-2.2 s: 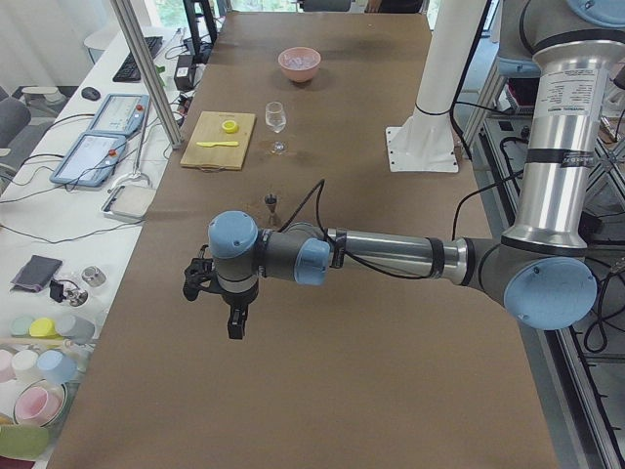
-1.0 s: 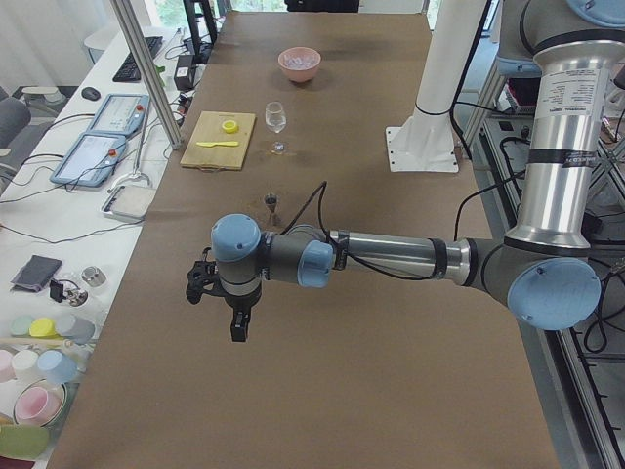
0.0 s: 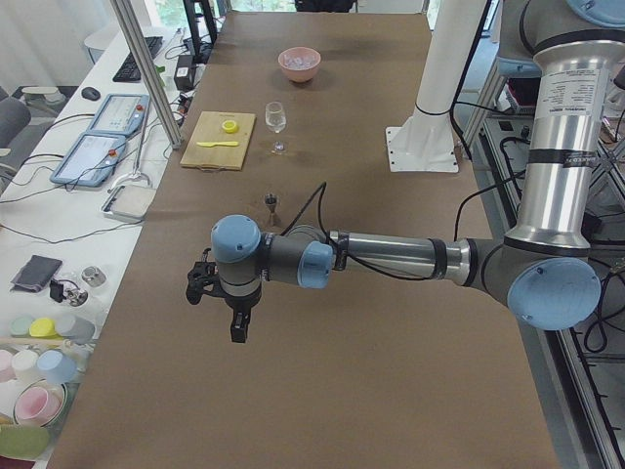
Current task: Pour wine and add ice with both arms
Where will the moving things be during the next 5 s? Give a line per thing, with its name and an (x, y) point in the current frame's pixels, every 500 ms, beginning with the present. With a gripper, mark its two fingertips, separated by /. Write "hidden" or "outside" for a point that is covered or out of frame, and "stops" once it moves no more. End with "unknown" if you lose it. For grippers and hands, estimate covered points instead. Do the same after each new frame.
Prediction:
robot's left gripper: (243, 336)/(250, 302) (243, 337)/(249, 302) (236, 329)/(245, 295) (228, 312)/(239, 280) (225, 285)/(237, 255) (242, 240)/(246, 211) (271, 197)/(270, 172) (303, 178)/(299, 157) (321, 183)/(315, 164) (321, 197)/(312, 179) (312, 201)/(303, 184)

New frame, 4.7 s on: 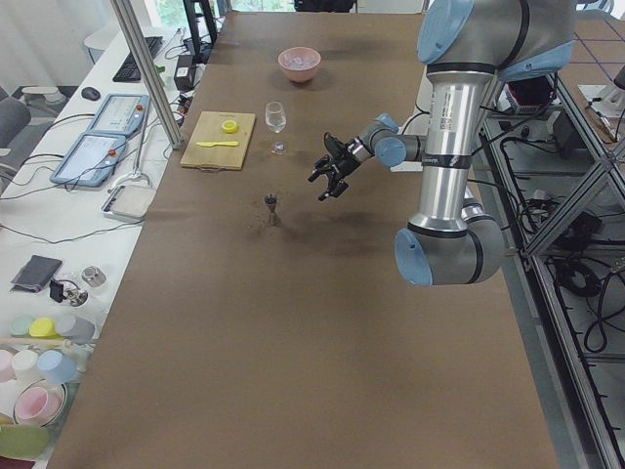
steel jigger: (272, 209) (272, 209) (272, 209) (272, 209) (272, 209) (272, 209) (272, 209) (272, 209) (270, 201) (267, 188) (263, 174)
robot's left gripper: (318, 200)/(309, 182) (310, 202)/(302, 185) (304, 207)/(295, 190) (291, 212)/(282, 196) (284, 216)/(274, 200) (279, 219)/(269, 204) (275, 222)/(265, 208) (273, 224)/(264, 211) (268, 220)/(264, 213) (263, 207)/(260, 203) (257, 183)/(255, 179)

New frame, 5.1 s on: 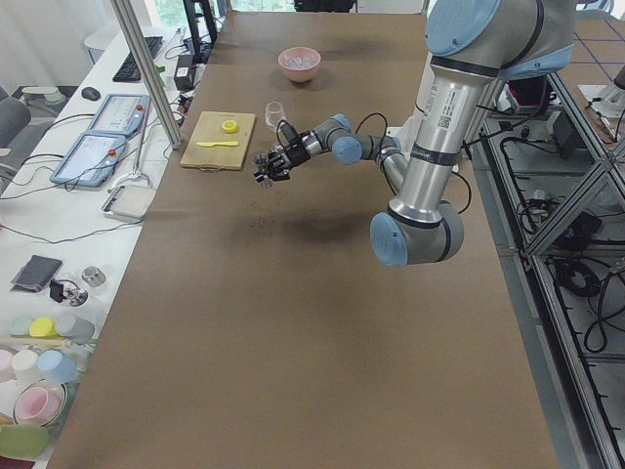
steel jigger: (263, 172) (260, 154) (261, 138) (265, 122) (269, 109) (275, 107) (281, 105) (286, 102) (284, 101) (282, 99) (279, 98)
robot's left gripper: (256, 181)/(254, 177) (251, 162)/(250, 157) (251, 146)/(250, 141) (253, 131)/(253, 126) (263, 117)/(265, 112) (268, 110)/(271, 107) (276, 113)/(279, 110) (280, 111)/(283, 109) (278, 109)/(281, 108) stops

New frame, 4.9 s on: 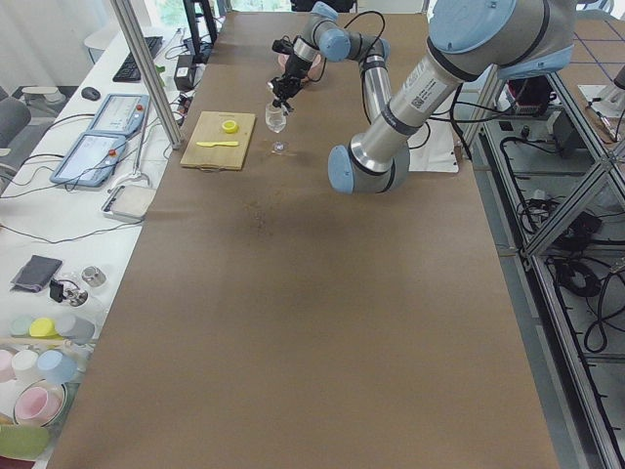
steel jigger: (279, 98) (277, 97) (275, 96) (273, 96) (271, 96) (264, 95) (256, 95) (256, 126) (256, 158) (258, 184) (266, 191)
robot's left gripper: (275, 108)/(279, 108) (273, 107)/(277, 108) (271, 105)/(275, 107) (266, 106)/(270, 108) (265, 106)/(269, 108) (265, 97)/(269, 99) (251, 106)/(254, 106) (230, 145)/(232, 142) (232, 188)/(232, 183) (257, 191)/(257, 187) (262, 199)/(262, 194)

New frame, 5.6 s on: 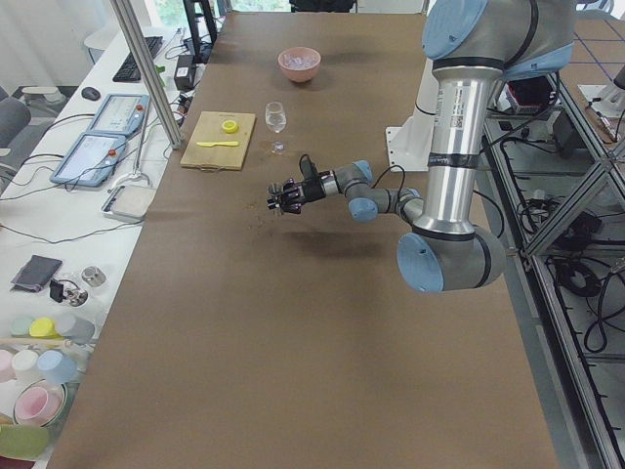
steel jigger: (276, 199) (283, 200) (290, 201) (293, 203) (293, 205) (295, 206) stops
robot's left gripper: (268, 207)/(267, 202) (273, 209)/(272, 204) (283, 206)/(283, 202) (285, 210)/(284, 205) (285, 210)/(284, 206) (286, 211)/(286, 205) (287, 213)/(287, 206) (290, 217)/(289, 201) (297, 219)/(295, 200) (311, 219)/(310, 200) (328, 214)/(328, 194)

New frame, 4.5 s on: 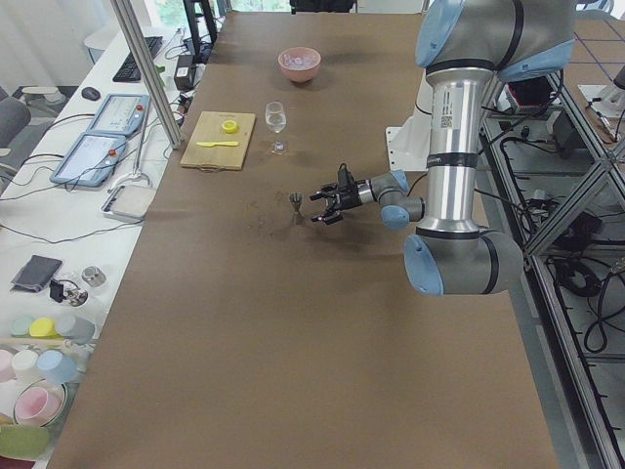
robot's left gripper: (312, 219)/(311, 199) (328, 213)/(329, 194) (338, 198)/(339, 177) (337, 161)/(340, 139) (303, 149)/(306, 128) (264, 147)/(268, 128) (226, 173)/(233, 155) (206, 198)/(219, 180) stops
robot's right gripper: (294, 15)/(296, 9) (294, 15)/(297, 9) (294, 16)/(297, 9) (294, 16)/(297, 10) (295, 19)/(298, 12) (297, 27)/(298, 20) (298, 38)/(297, 30) (299, 51)/(295, 41) (303, 59)/(296, 49) (302, 64)/(294, 54) (301, 64)/(293, 55)

